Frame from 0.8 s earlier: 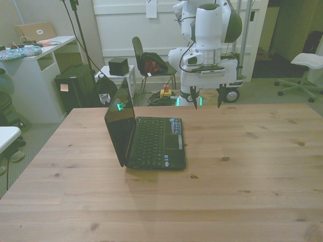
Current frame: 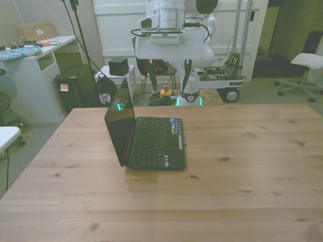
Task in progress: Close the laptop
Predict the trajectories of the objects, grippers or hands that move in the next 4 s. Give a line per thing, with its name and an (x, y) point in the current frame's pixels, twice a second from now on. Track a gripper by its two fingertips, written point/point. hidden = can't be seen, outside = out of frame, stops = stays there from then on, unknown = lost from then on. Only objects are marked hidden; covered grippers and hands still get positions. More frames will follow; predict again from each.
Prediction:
black laptop: (144, 134) (144, 134) (144, 134) (144, 134) (144, 134) (144, 134) (144, 134) (151, 136) (155, 140)
robot gripper: (155, 90)/(183, 89) (127, 85)/(150, 85) (99, 80)/(117, 81) (82, 85)/(99, 87) (88, 100)/(103, 101) (98, 103)/(106, 103) (110, 104)/(113, 104) (130, 107)/(132, 107) (152, 125)/(154, 125)

